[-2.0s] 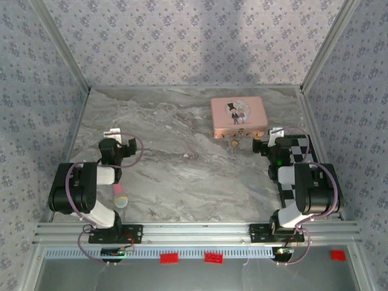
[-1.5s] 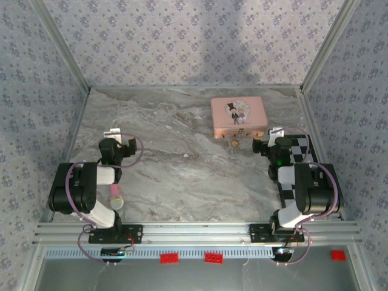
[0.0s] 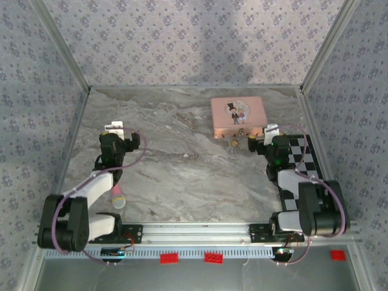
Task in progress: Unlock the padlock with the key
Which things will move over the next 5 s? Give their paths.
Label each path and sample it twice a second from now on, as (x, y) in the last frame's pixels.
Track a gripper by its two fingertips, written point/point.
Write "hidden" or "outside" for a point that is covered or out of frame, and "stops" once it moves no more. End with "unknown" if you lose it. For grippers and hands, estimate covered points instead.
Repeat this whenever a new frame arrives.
small metal key: (152, 213) (152, 213) (152, 213) (152, 213) (152, 213) (152, 213) (152, 213) (152, 213) (152, 213) (158, 212) (171, 203)
robot's left gripper: (111, 133)/(133, 131) (106, 143)/(125, 132) (122, 160)/(139, 150) (111, 157)/(131, 149) (85, 161)/(107, 150) (79, 167)/(100, 155) (80, 169)/(102, 157) (80, 169)/(101, 157) (81, 170)/(102, 158) (81, 170)/(102, 158) (87, 167)/(109, 155)
robot's right gripper: (253, 136)/(274, 134) (244, 124)/(267, 123) (246, 140)/(266, 146) (199, 169)/(220, 166) (165, 194)/(181, 189) (153, 209)/(163, 205) (151, 213)/(159, 210) (152, 216)/(158, 213) (153, 215)/(158, 213) (158, 212)/(161, 210) (175, 197)/(178, 195)

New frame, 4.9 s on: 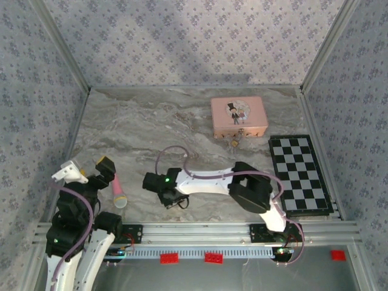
small metal key: (169, 207) (179, 189) (180, 192) hidden hidden hidden hidden hidden hidden (185, 169) (185, 170)
robot's left gripper: (84, 168)/(105, 157) (124, 164)/(141, 155) (130, 166)/(145, 157) (127, 167)/(143, 158) (126, 167)/(142, 158) (125, 167)/(141, 159) (127, 168)/(142, 159) (146, 160)/(158, 155) (170, 159)/(179, 160) (178, 161)/(185, 164) (172, 159)/(181, 162)
robot's right gripper: (172, 201)/(176, 199) (184, 174)/(187, 173) (174, 182)/(181, 180) (178, 190)/(183, 188) (179, 192)/(183, 190) (181, 191)/(183, 191) (186, 188)/(186, 188) (189, 170)/(189, 170) stops

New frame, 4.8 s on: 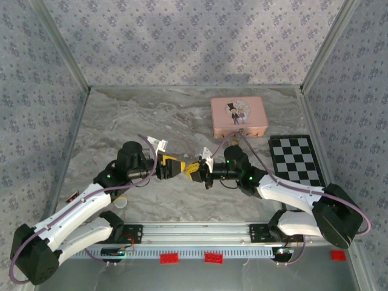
small metal key: (185, 170) hidden hidden hidden hidden hidden hidden (187, 181) (186, 179) stops
robot's left gripper: (178, 161)/(185, 164) (146, 152)/(157, 151) (136, 155)/(149, 152) (135, 155)/(149, 152) (135, 156)/(149, 152) (135, 156)/(149, 153) (144, 155)/(156, 153) (170, 160)/(178, 163) (185, 171)/(188, 174) (187, 170)/(190, 172) (188, 171)/(189, 172)
robot's right gripper: (186, 172)/(186, 171) (189, 177)/(190, 177) (203, 190)/(203, 190) (203, 192)/(205, 190) (204, 194)/(207, 191) (205, 192)/(205, 192) (190, 192)/(190, 192) (189, 178)/(189, 178) (187, 179)/(187, 179) (188, 177)/(188, 177) (188, 175)/(189, 175)

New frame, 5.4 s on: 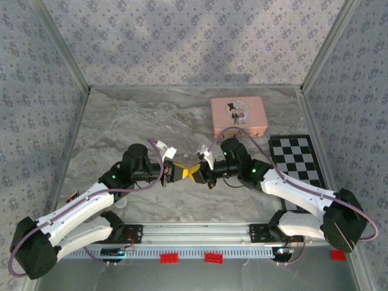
small metal key: (187, 175) (181, 166) (174, 153) (176, 151) (177, 151) (177, 150) (175, 149) (175, 148) hidden hidden hidden
robot's left gripper: (188, 171)/(189, 171) (176, 156)/(176, 156) (170, 149)/(170, 149) (177, 148)/(177, 147) (177, 147)/(177, 147) (173, 146)/(173, 146) (172, 145)/(172, 145) (172, 146)/(172, 145) (163, 150)/(171, 144) (184, 145)/(197, 145) (220, 146)/(231, 149)
robot's right gripper: (188, 175)/(188, 175) (191, 170)/(196, 162) (186, 155)/(192, 153) (182, 150)/(187, 150) (180, 149)/(181, 150) (179, 150)/(180, 150) (177, 148)/(178, 149) (177, 148)/(177, 148) (188, 146)/(188, 146) (234, 150)/(234, 150) (254, 157)/(255, 157)

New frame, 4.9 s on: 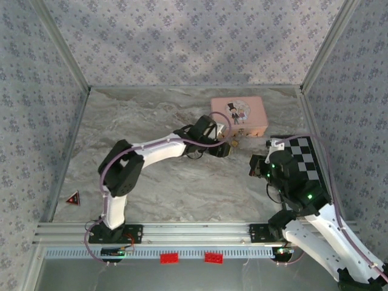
small brass padlock: (235, 143) hidden hidden hidden hidden hidden hidden hidden hidden (181, 156) (185, 157)
pink tin case: (239, 117) (239, 116) (239, 116) (239, 115) (230, 115) (220, 116) (198, 118) (171, 125) (165, 130) (167, 132) (170, 135)
robot's left gripper: (217, 147)/(227, 150) (226, 141)/(236, 145) (231, 138)/(240, 141) (233, 138)/(239, 140) (236, 139)/(239, 140) (230, 141)/(232, 142) (196, 142)/(198, 141) (173, 152)/(175, 151) (173, 157)/(175, 155) (178, 157)/(179, 156) (182, 159)/(183, 157)
robot's right gripper: (252, 156)/(253, 156) (256, 158)/(256, 158) (255, 159)/(255, 159) (253, 160)/(253, 160) (252, 160)/(252, 160) (252, 160)/(252, 160) (243, 157)/(244, 157) (229, 158)/(229, 158) (215, 169)/(215, 169) (213, 171)/(213, 171) (208, 173)/(208, 173)

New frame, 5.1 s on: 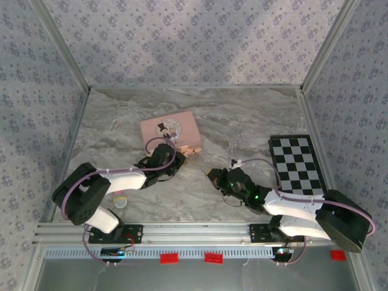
small brass padlock: (186, 158) (190, 159) (193, 160) (195, 162) (196, 162) (197, 162) (199, 161) stops
pink tin case: (171, 135) (175, 137) (179, 137) (181, 137) (183, 137) (185, 137) (185, 136) stops
robot's left gripper: (183, 160)/(184, 158) (189, 160)/(190, 158) (191, 162)/(193, 160) (194, 162)/(195, 160) (194, 162)/(196, 160) (196, 161)/(197, 160) stops

